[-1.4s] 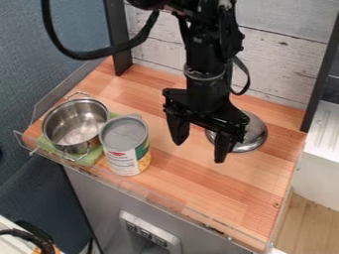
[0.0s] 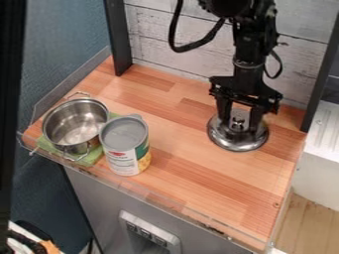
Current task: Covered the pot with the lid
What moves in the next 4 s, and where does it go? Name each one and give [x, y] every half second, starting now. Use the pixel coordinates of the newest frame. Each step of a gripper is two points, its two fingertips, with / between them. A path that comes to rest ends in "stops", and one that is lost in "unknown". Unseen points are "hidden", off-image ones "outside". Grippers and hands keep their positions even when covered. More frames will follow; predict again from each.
silver pot lid: [238, 130] [239, 128] [222, 111] [151, 99] [81, 108] [69, 122] [73, 123] [75, 121] [76, 121]
black robot gripper: [225, 124]/[253, 131] [229, 121]/[248, 126] [215, 104]/[229, 107] [144, 94]/[159, 93] [72, 104]/[88, 101] [59, 117]/[74, 114] [64, 118]/[79, 115] [67, 116]/[83, 113] [63, 104]/[93, 103]

